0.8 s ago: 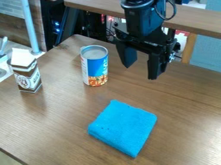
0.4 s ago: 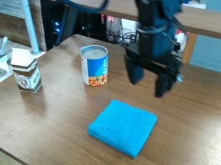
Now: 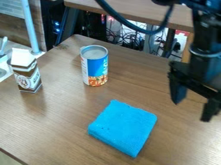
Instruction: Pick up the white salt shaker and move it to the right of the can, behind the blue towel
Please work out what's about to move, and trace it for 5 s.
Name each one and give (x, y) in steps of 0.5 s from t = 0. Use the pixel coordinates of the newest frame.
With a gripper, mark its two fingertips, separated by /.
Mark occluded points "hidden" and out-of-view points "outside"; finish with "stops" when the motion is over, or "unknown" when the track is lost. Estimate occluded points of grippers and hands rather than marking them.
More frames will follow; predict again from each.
white salt shaker: hidden hidden hidden hidden hidden hidden (215, 128) (188, 97) (152, 68) (147, 81) (138, 81)
black robot gripper: (176, 104)/(205, 121) (203, 123)/(215, 142) (220, 145)/(220, 160) (220, 163)/(220, 164) outside outside (205, 121)/(220, 130) (177, 91)/(198, 97) (140, 63)/(160, 68) (137, 76)/(153, 81) (128, 77)/(146, 82)

